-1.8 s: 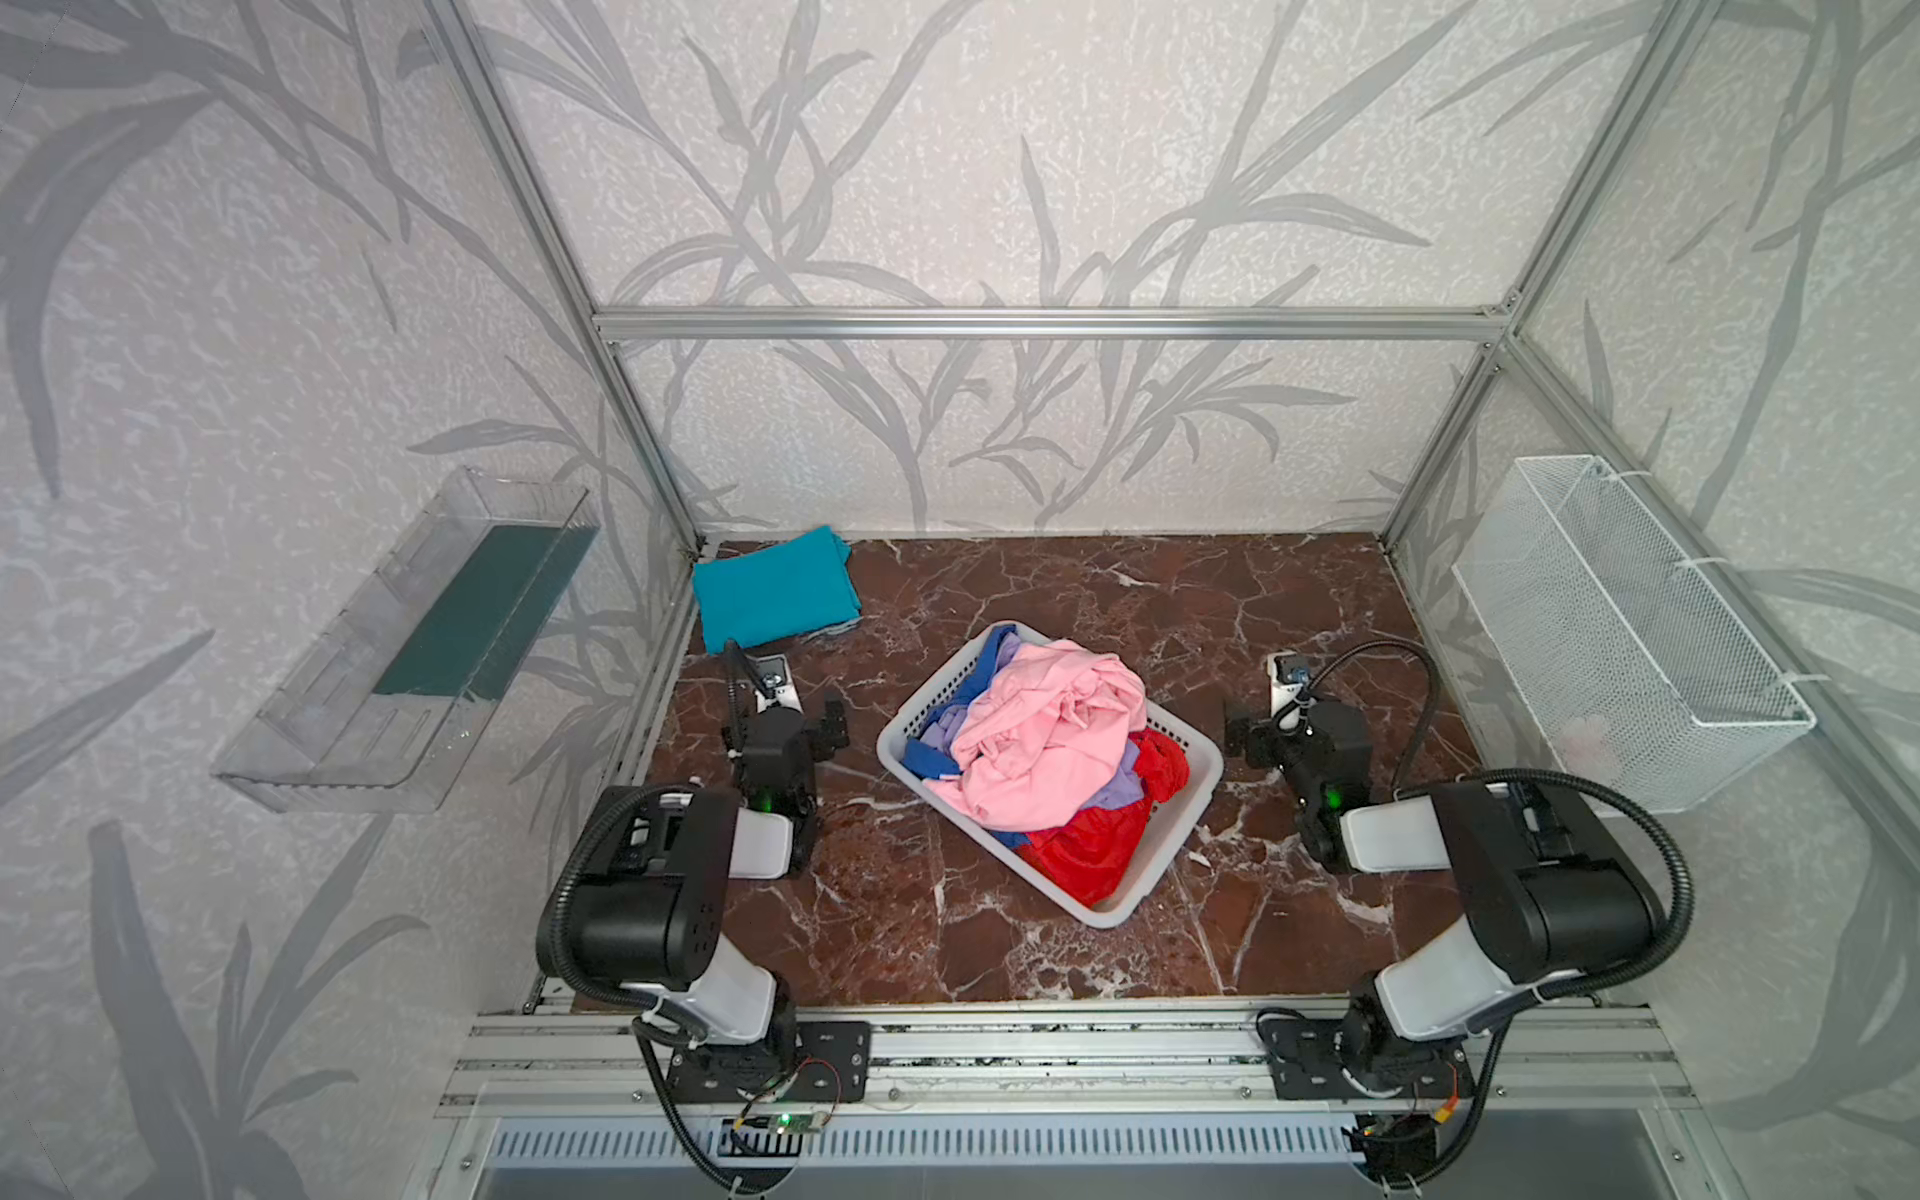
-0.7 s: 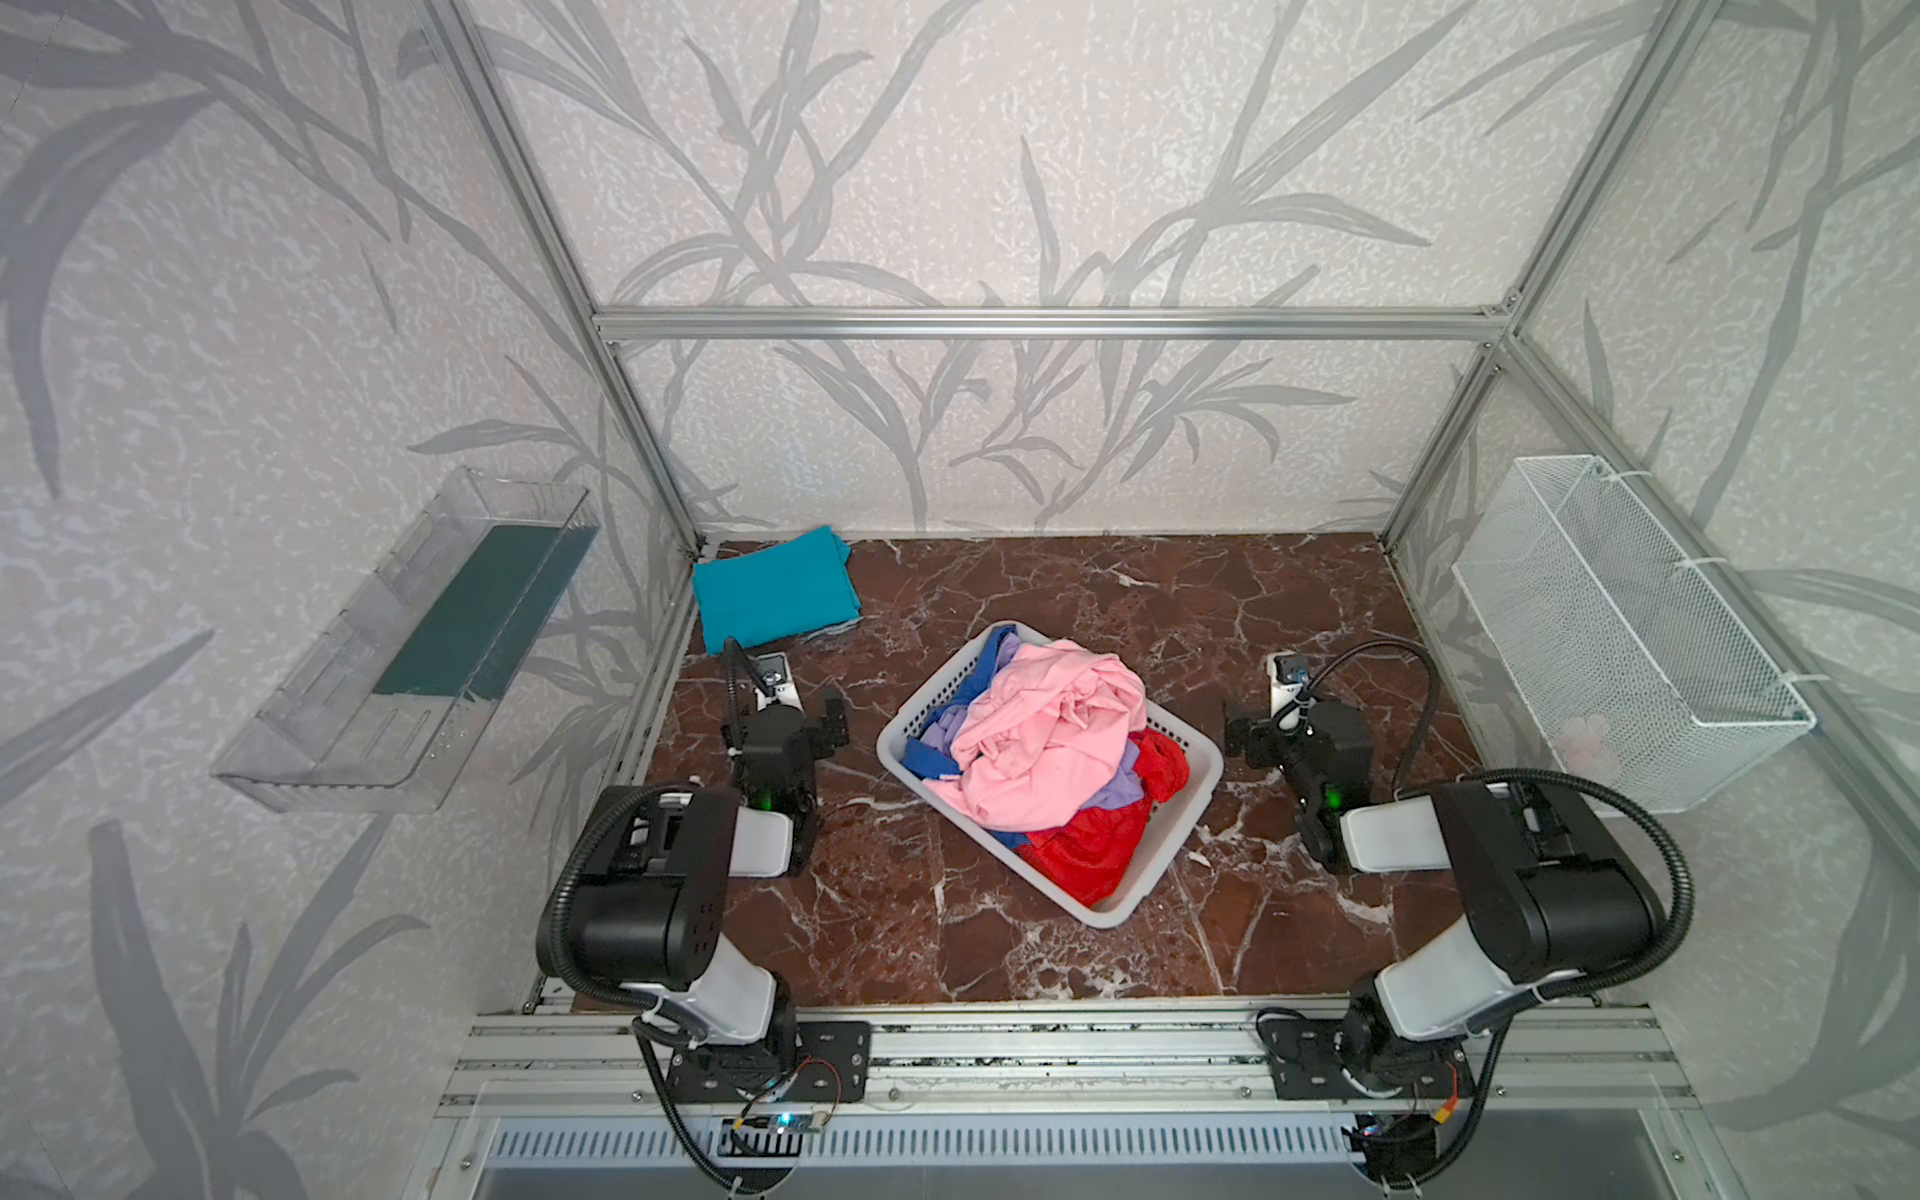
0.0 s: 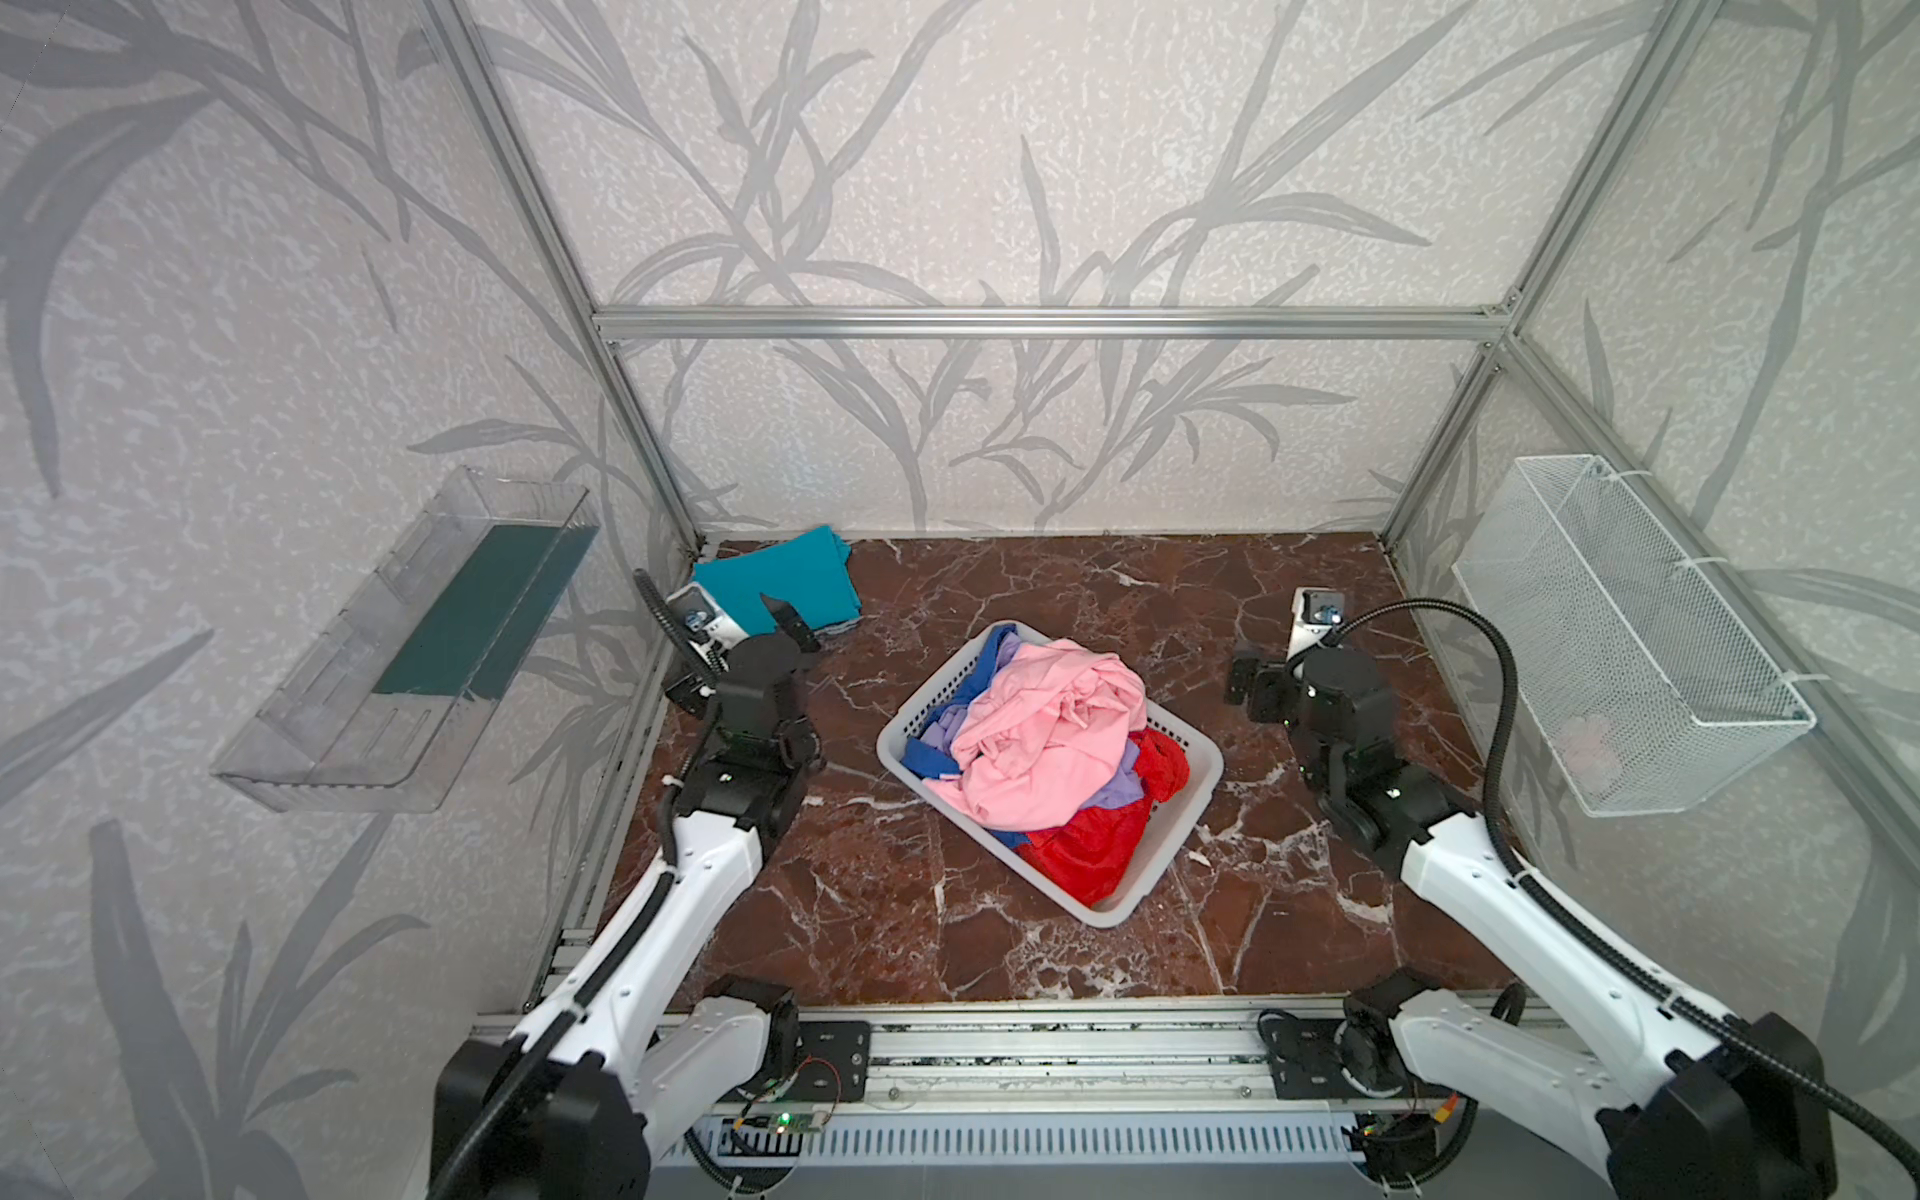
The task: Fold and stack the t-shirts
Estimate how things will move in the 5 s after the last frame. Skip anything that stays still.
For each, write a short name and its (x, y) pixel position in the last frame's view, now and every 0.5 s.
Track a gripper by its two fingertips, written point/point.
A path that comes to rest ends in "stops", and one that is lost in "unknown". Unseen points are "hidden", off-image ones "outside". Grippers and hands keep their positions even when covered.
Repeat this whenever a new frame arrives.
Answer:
grey laundry basket: (1050, 774) (1050, 774) (1050, 774) (1079, 761) (1151, 744) (1195, 749) (1198, 745) (1256, 729) (1329, 725) (1336, 682) (1334, 648)
pink t-shirt: (1044, 732) (1044, 732) (1044, 732) (1068, 721) (1122, 706) (1157, 714) (1178, 709) (1238, 673) (1337, 665) (1364, 629) (1359, 600)
lavender t-shirt: (1059, 762) (1059, 762) (1059, 762) (1089, 746) (1167, 724) hidden (1236, 732) (1289, 718) (1349, 733) (1349, 691) (1341, 659)
red t-shirt: (1101, 822) (1101, 822) (1101, 822) (1130, 805) (1202, 783) (1249, 786) (1270, 773) (1336, 753) (1360, 778) (1338, 742) (1337, 702)
dark blue t-shirt: (972, 729) (972, 729) (972, 729) (1000, 715) (1066, 693) (1100, 699) (1102, 703) (1163, 676) (1285, 644) (1328, 598) (1320, 576)
robot's left gripper: (688, 648)/(764, 600) (737, 705)/(795, 671) (846, 747)/(872, 732) (907, 741)/(933, 728) (1014, 754)/(1043, 743) (1045, 744)/(1078, 734) (979, 683)/(1015, 669) (952, 699)/(988, 684) (955, 706)/(992, 692) stops
robot's right gripper: (1235, 643)/(1319, 646) (1175, 803)/(1243, 789) (1173, 802)/(1222, 802) (1196, 728)/(1224, 735) (1223, 659)/(1297, 670) (1202, 665)/(1282, 655) (1100, 791)/(1149, 752) (1155, 815)/(1203, 794) (1230, 749)/(1247, 749) (1220, 663)/(1234, 662) (1203, 622)/(1262, 617)

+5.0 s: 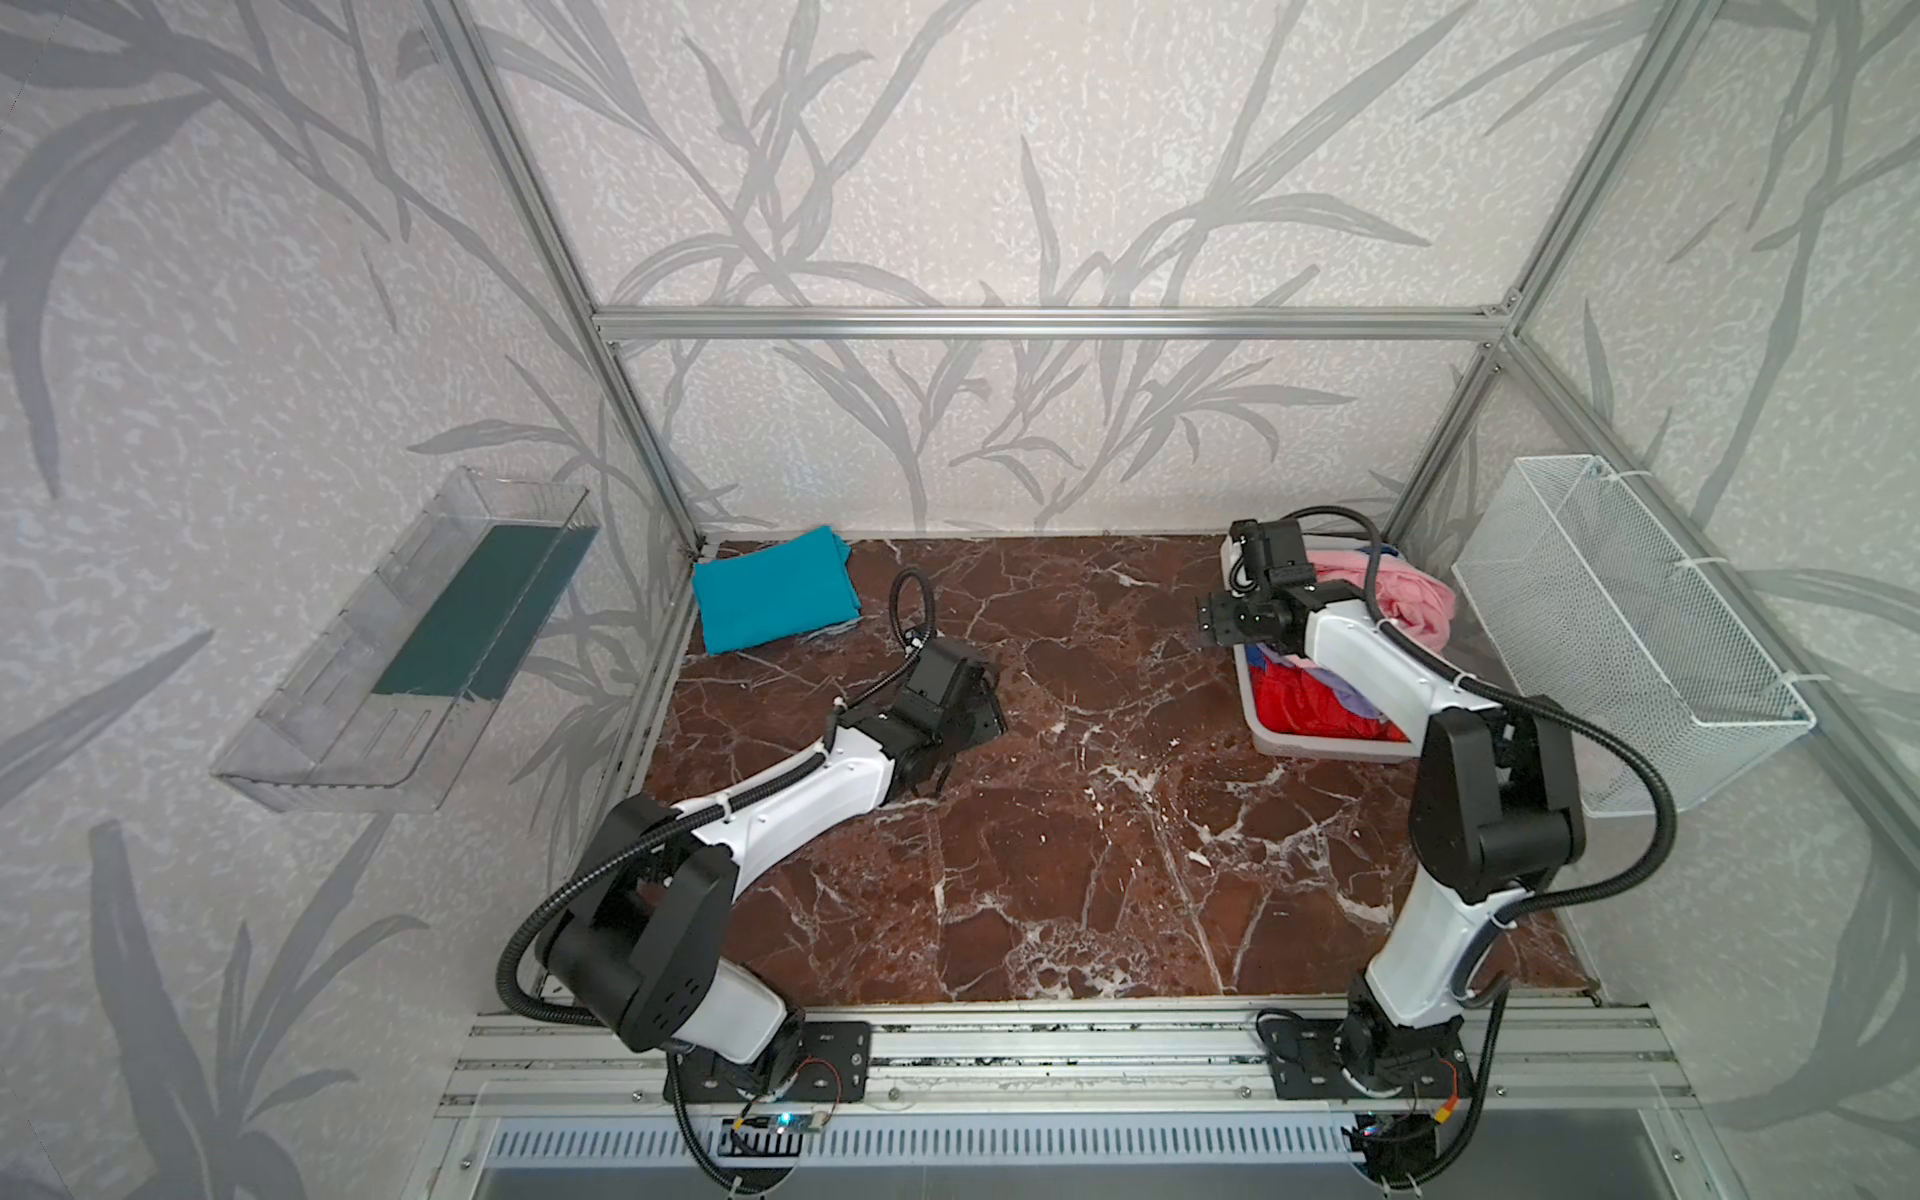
pink t-shirt: (1359, 600) (1350, 609) (1350, 609) (1244, 596) (1195, 650) (1146, 704) (1110, 744) (1048, 744) (944, 744) (898, 770) (879, 786)
lavender t-shirt: (1341, 660) (1344, 666) (1344, 666) (1304, 649) (1290, 642) (1276, 635) (1266, 630) (1238, 657) (1191, 702) (1192, 699) (1205, 674)
robot's left gripper: (958, 718)/(997, 703) (956, 716)/(997, 700) (955, 718)/(995, 702) (936, 690)/(979, 672) (915, 710)/(971, 687) (976, 678)/(1043, 658) (1093, 703)/(1145, 700) (1105, 664)/(1105, 664) (929, 614)/(930, 613) (868, 666)/(869, 666) (872, 679)/(873, 679)
robot's right gripper: (1207, 618)/(1266, 612) (1269, 596)/(1335, 595) (1290, 606)/(1292, 606) (1180, 528)/(1183, 527) (1106, 588)/(1120, 581) (1139, 662)/(1214, 638) (1255, 686)/(1304, 693) (1230, 691)/(1276, 698) (1148, 693)/(1214, 684) (1075, 760)/(1140, 742) (1105, 753)/(1107, 753)

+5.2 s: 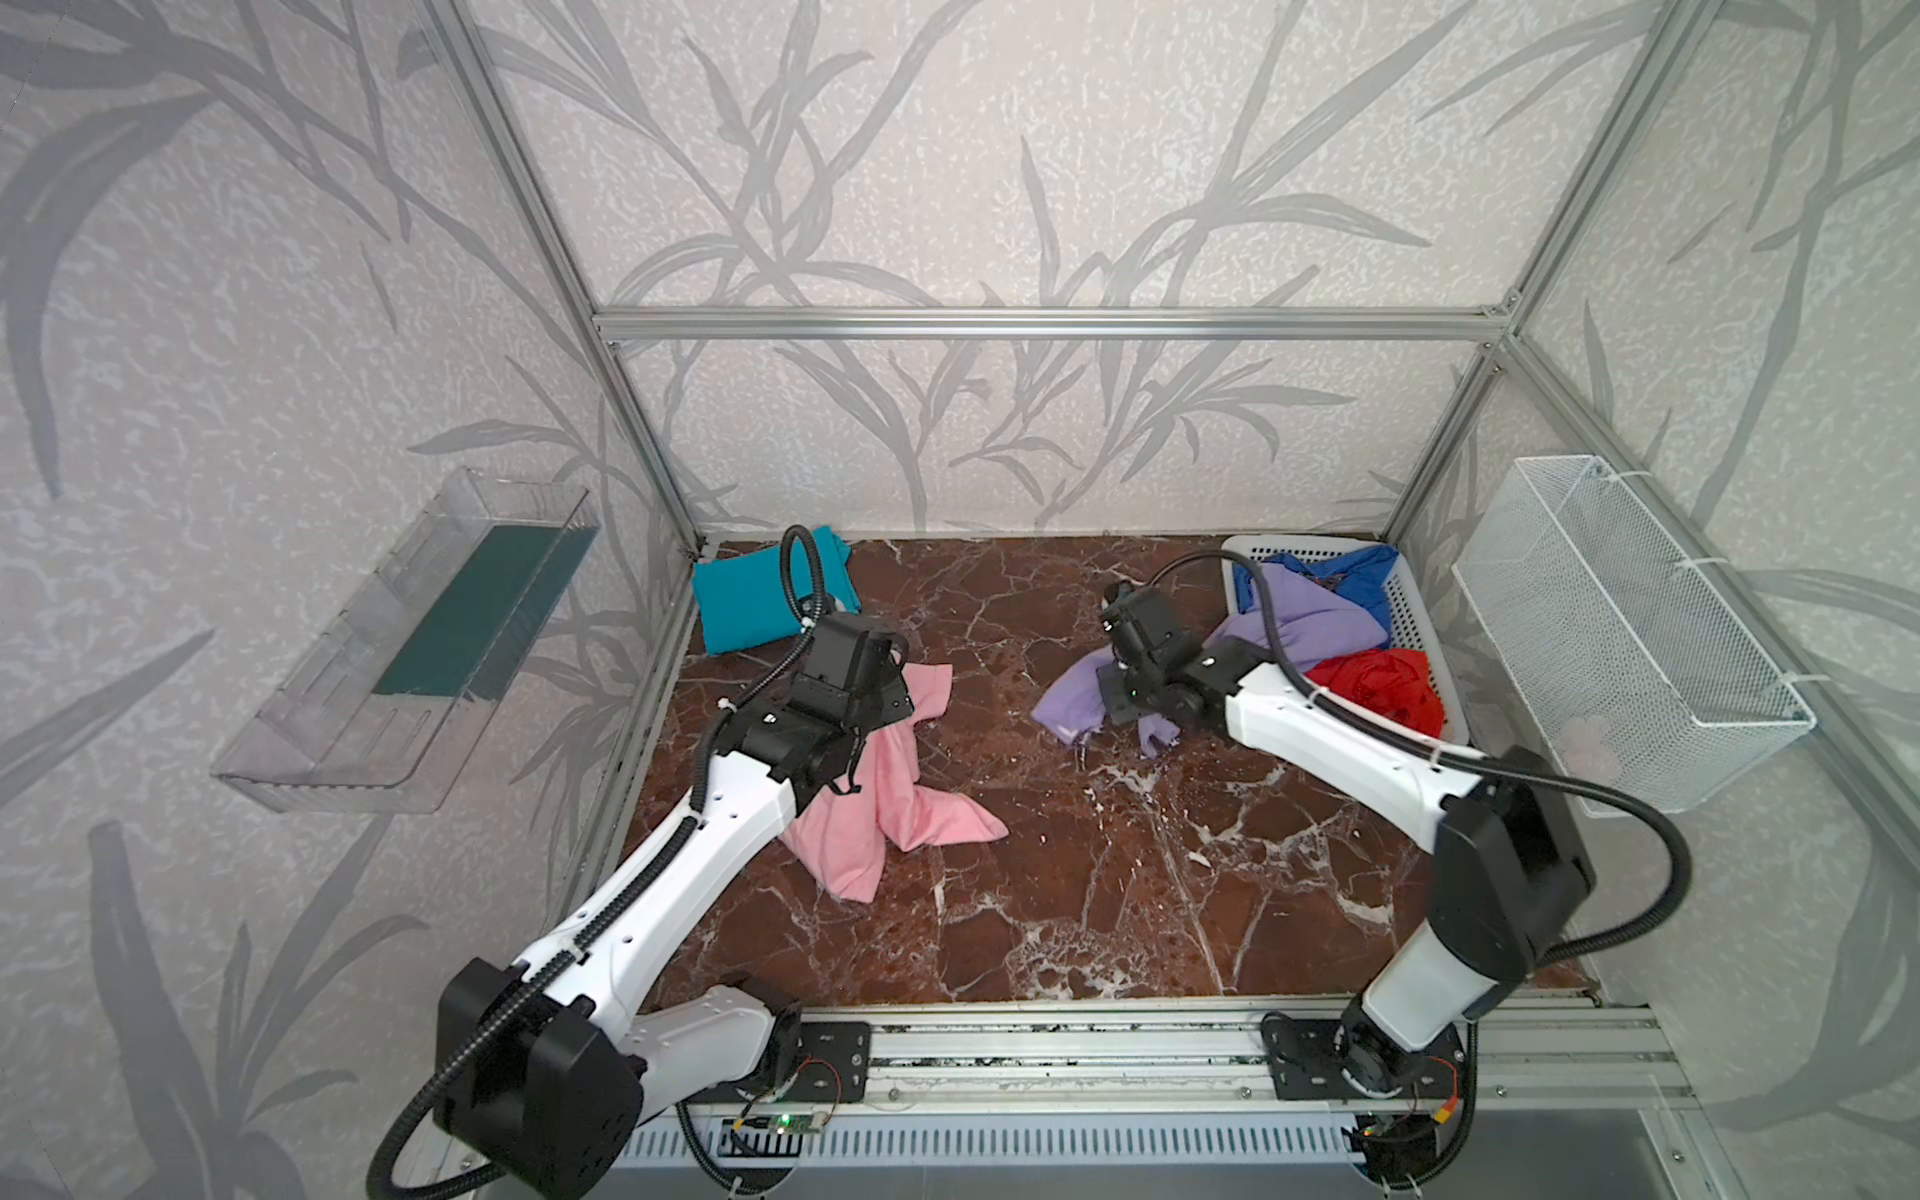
grey laundry basket: (1338, 645) (1338, 645) (1338, 645) (1338, 645) (1338, 645) (1338, 644) (1342, 627) (1353, 581) stops
lavender t-shirt: (1212, 657) (1245, 627) (1311, 585) (1316, 641) (1322, 658) (1321, 639) (1330, 637) (1347, 572) stops
red t-shirt: (1350, 690) (1350, 690) (1350, 690) (1350, 690) hidden (1362, 686) (1370, 665) (1399, 608) stops
dark blue t-shirt: (1326, 588) (1326, 588) (1326, 588) (1326, 588) (1326, 588) (1326, 587) (1333, 570) (1347, 521) stops
robot's left gripper: (875, 681)/(875, 681) (884, 687)/(885, 686) (898, 689)/(898, 689) (901, 691)/(902, 691) (902, 689)/(903, 688) (902, 687)/(903, 687) (906, 686)/(907, 686) (915, 680)/(916, 679) (922, 679)/(923, 679) (911, 676)/(912, 676) (886, 698)/(887, 697)
robot's right gripper: (1126, 677)/(1130, 676) (1321, 582)/(1327, 582) (1408, 525)/(1414, 525) (1324, 637)/(1372, 630) (1266, 630)/(1339, 624) (1229, 709)/(1272, 701) (1257, 682)/(1266, 681) (1288, 629)/(1295, 627) (1280, 621)/(1313, 610) (1259, 620)/(1307, 607) (1283, 626)/(1331, 616)

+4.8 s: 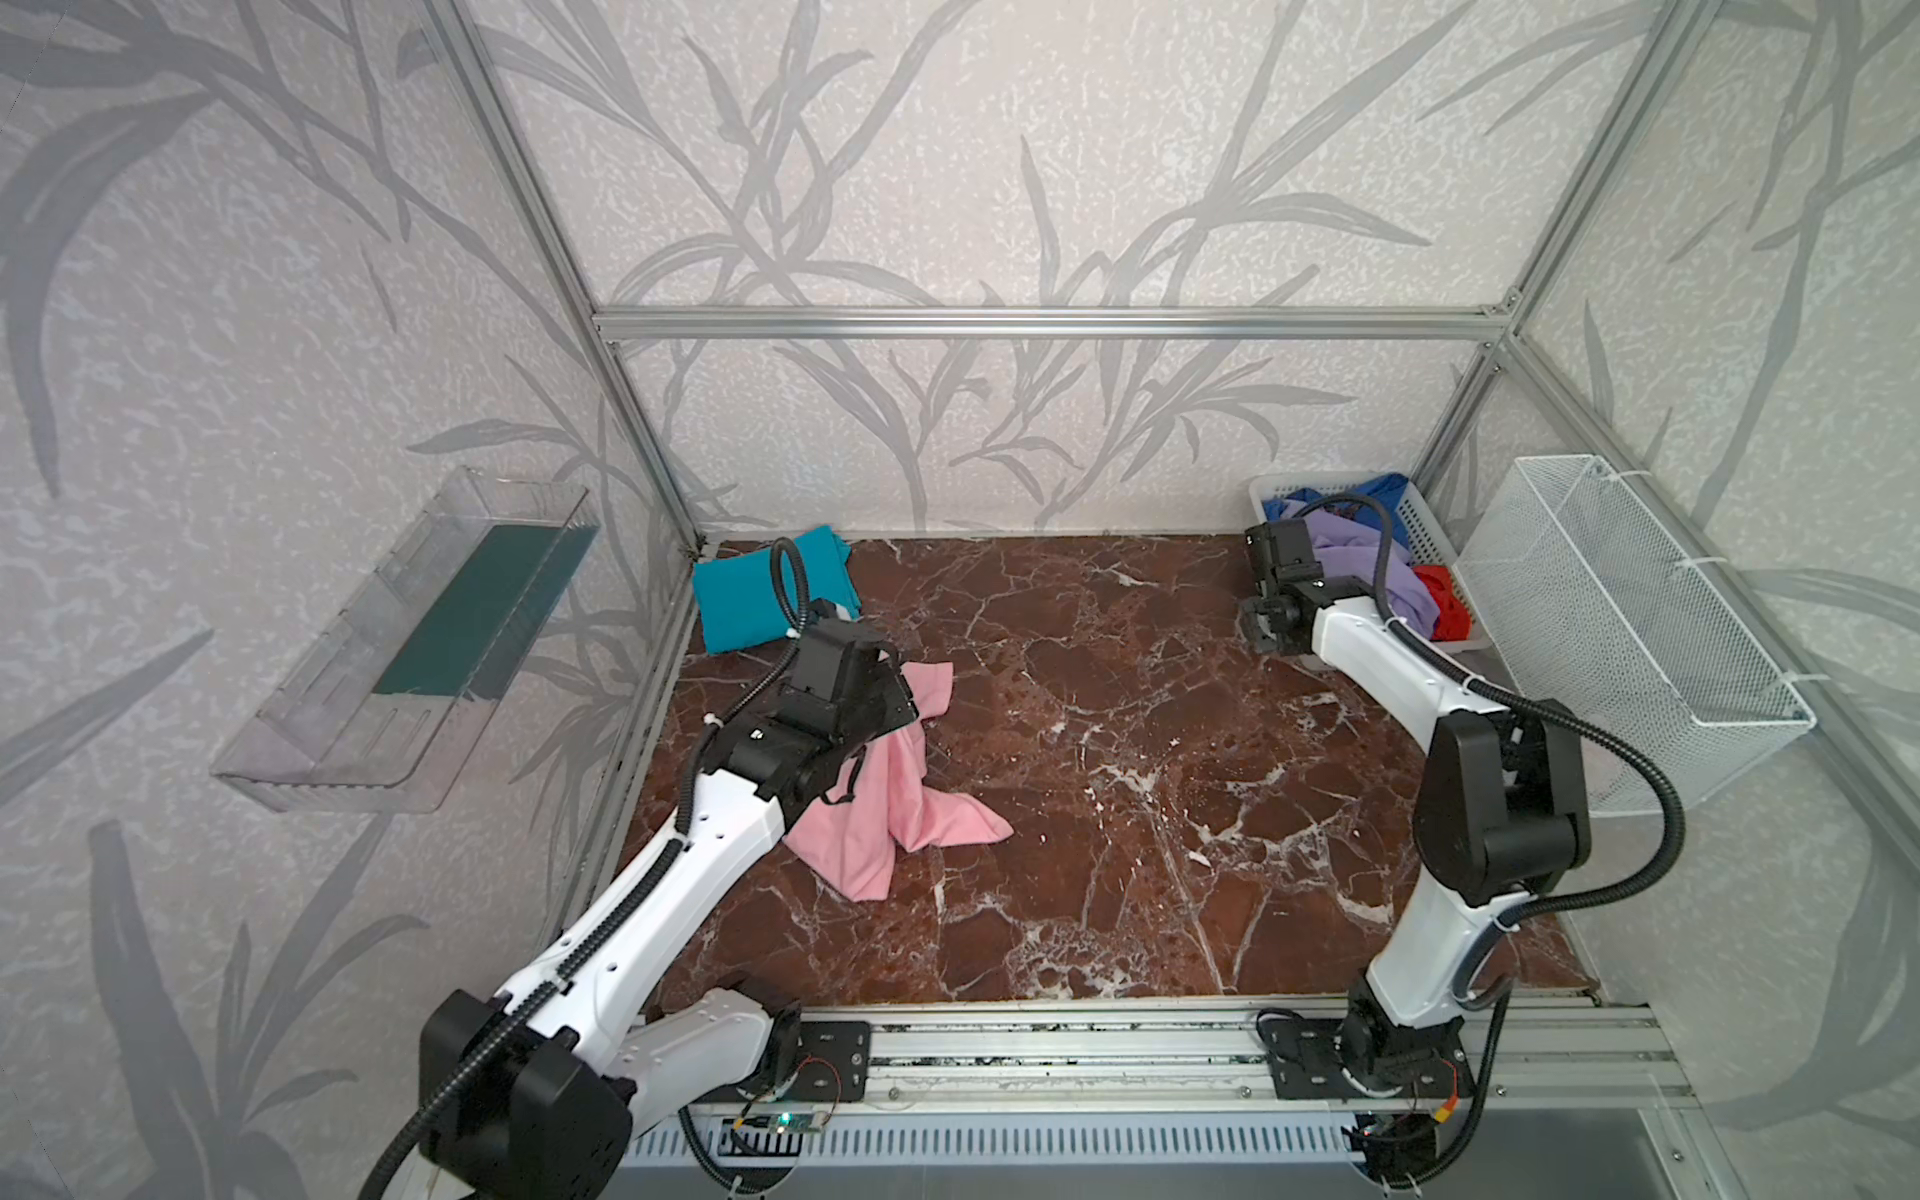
pink t-shirt: (885, 786) (885, 786) (885, 786) (890, 784) (968, 756) (1038, 730) (995, 752) (963, 768) (963, 768) (970, 749) (1000, 688)
robot's left gripper: (892, 686)/(893, 686) (892, 705)/(892, 704) (896, 702)/(897, 702) (898, 703)/(899, 702) (944, 646)/(945, 645) (1001, 594)/(1002, 593) (993, 618)/(1010, 614) (954, 692)/(977, 689) (894, 766)/(947, 753) (939, 731)/(940, 730) (904, 624)/(904, 623)
robot's right gripper: (1274, 623)/(1324, 611) (1277, 628)/(1306, 621) (1295, 644)/(1306, 642) (1277, 646)/(1318, 638) (1161, 665)/(1220, 645) (1098, 720)/(1154, 691) (1071, 728)/(1071, 728) (1126, 756)/(1159, 743) (987, 861)/(1031, 823) (1005, 774)/(1014, 773) (1101, 665)/(1102, 665)

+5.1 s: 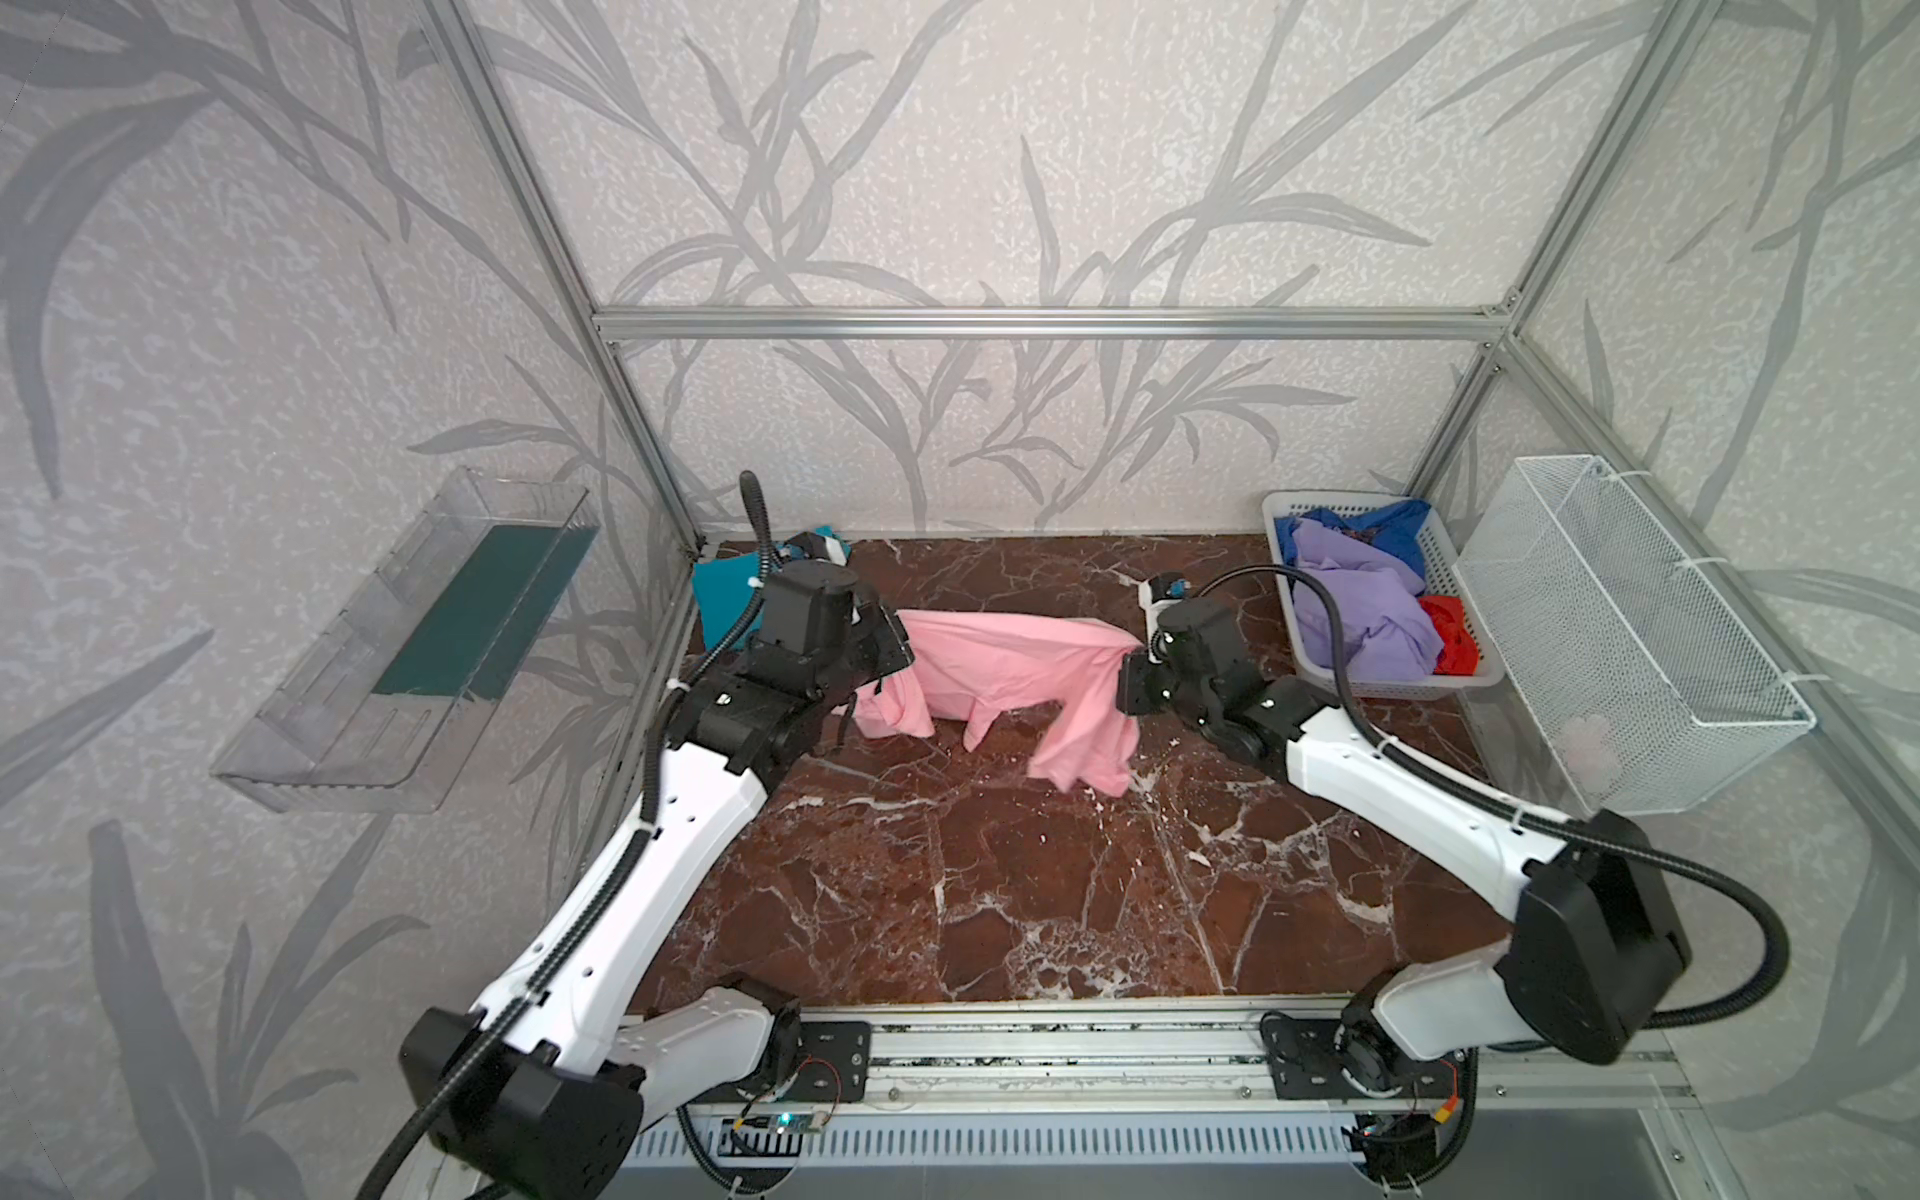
pink t-shirt: (1005, 684) (1026, 732) (1035, 759) (1035, 759) (1035, 759) (1035, 759) (1035, 759) (1035, 759) (1045, 759) (1021, 742) (997, 710)
robot's left gripper: (893, 621)/(894, 620) (870, 637)/(871, 637) (879, 682)/(948, 654) (872, 782)/(900, 770) (887, 814)/(924, 797) (910, 734)/(911, 733) (876, 769)/(909, 755) (890, 804)/(930, 784) (914, 772)/(915, 772) (874, 632)/(875, 631) (852, 607)/(853, 606)
robot's right gripper: (1120, 665)/(1120, 665) (1188, 688)/(1189, 688) (1146, 723)/(1199, 712) (1157, 776)/(1208, 762) (1152, 788)/(1208, 774) (1163, 781)/(1227, 770) (1153, 802)/(1224, 793) (1165, 802)/(1237, 799) (1167, 794)/(1239, 793) (1136, 784)/(1194, 784) (1146, 773)/(1147, 773)

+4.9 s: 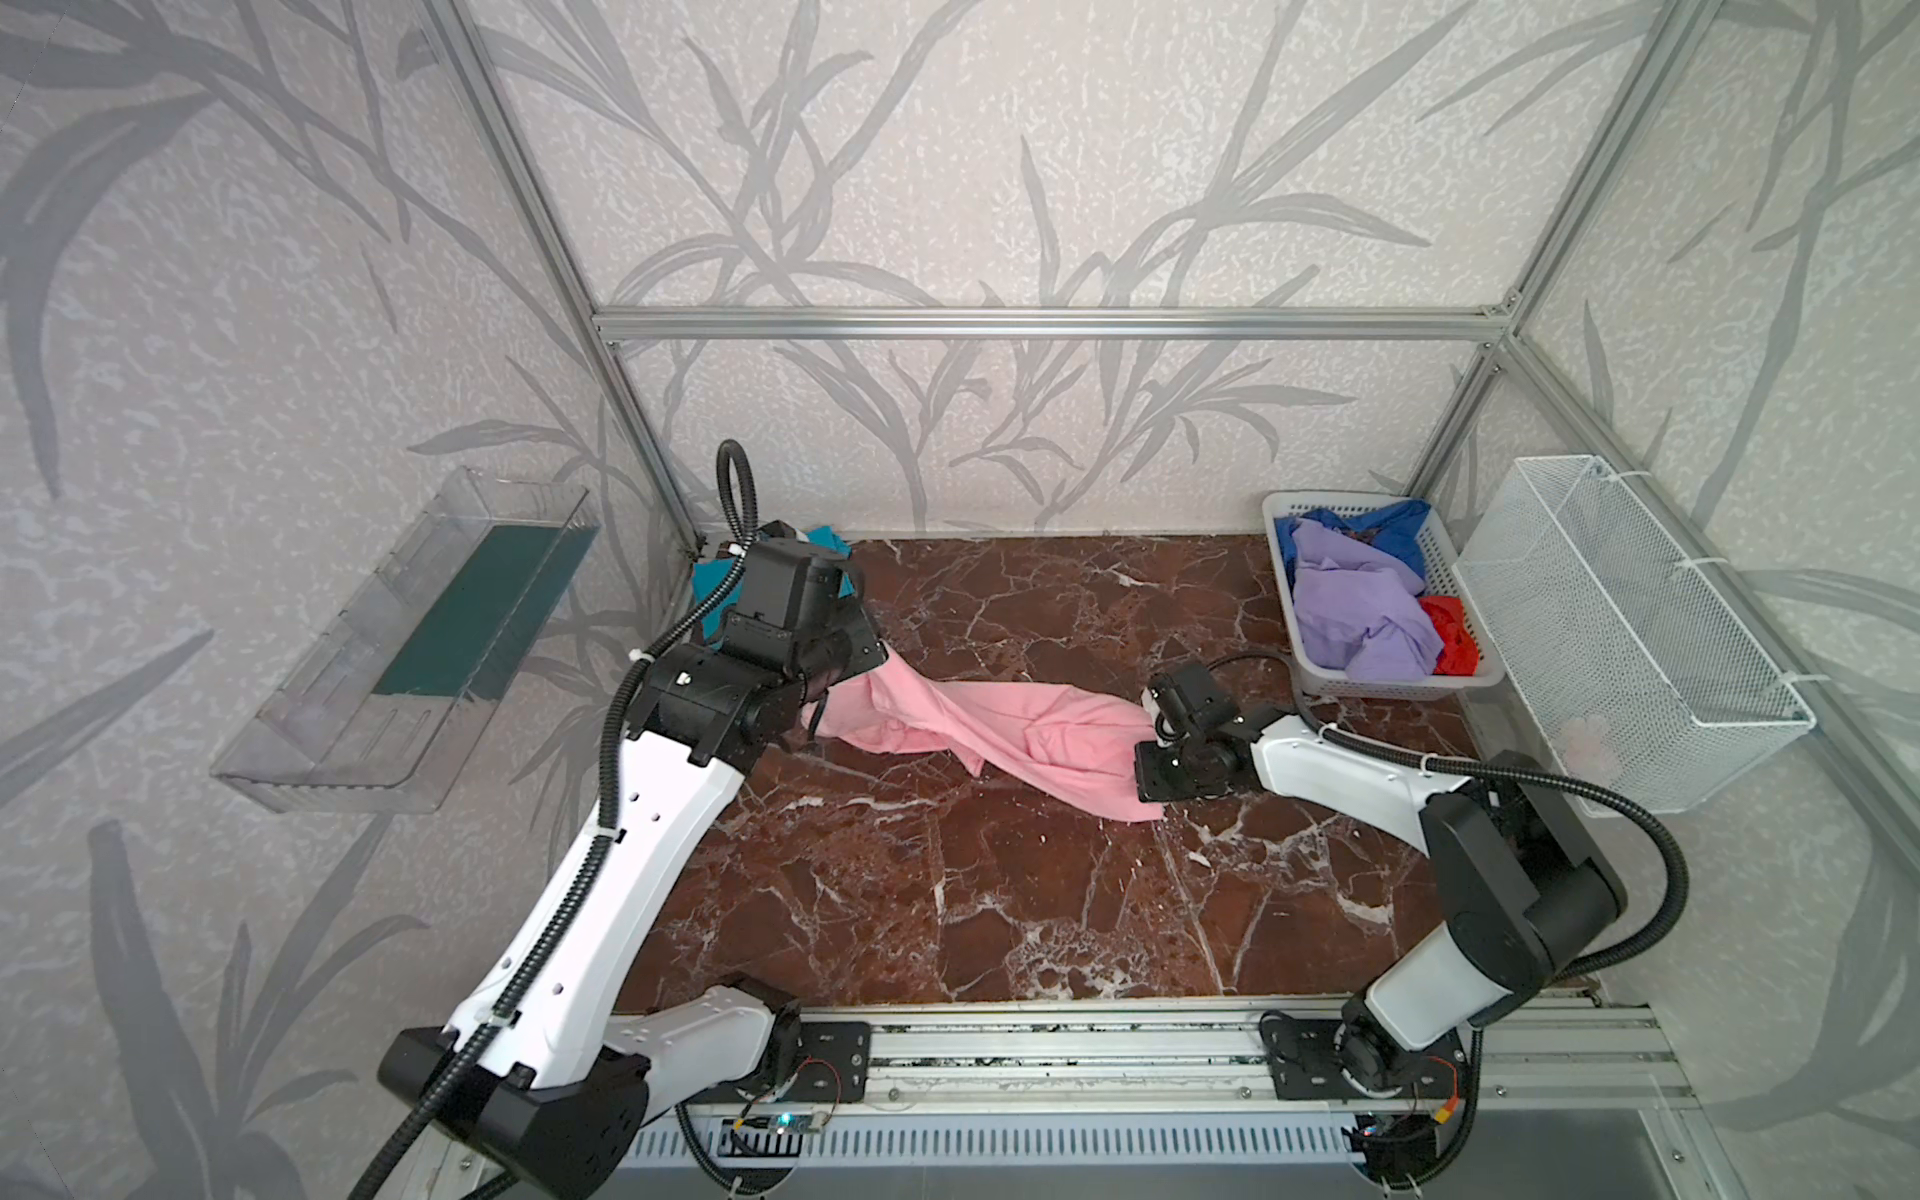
pink t-shirt: (1008, 735) (954, 609) (966, 534) (992, 678) (1008, 768) (1008, 768) (1008, 768) (1008, 768) (1006, 768) (1041, 739) (1069, 726)
robot's left gripper: (855, 627)/(856, 626) (875, 391)/(876, 391) (762, 447)/(763, 446) (815, 846)/(816, 845) (786, 773)/(831, 738) (823, 671)/(870, 645) (848, 628)/(892, 612) (878, 621)/(888, 618) (886, 616)/(886, 616) (845, 518)/(846, 517) (822, 749)/(822, 748)
robot's right gripper: (1144, 784)/(1145, 784) (1133, 509)/(1134, 509) (1208, 535)/(1209, 535) (1215, 819)/(1222, 819) (1202, 746)/(1253, 742) (1195, 721)/(1233, 718) (1212, 753)/(1233, 752) (1202, 762)/(1241, 760) (1204, 743)/(1206, 743) (1280, 612)/(1281, 612) (1324, 751)/(1325, 751)

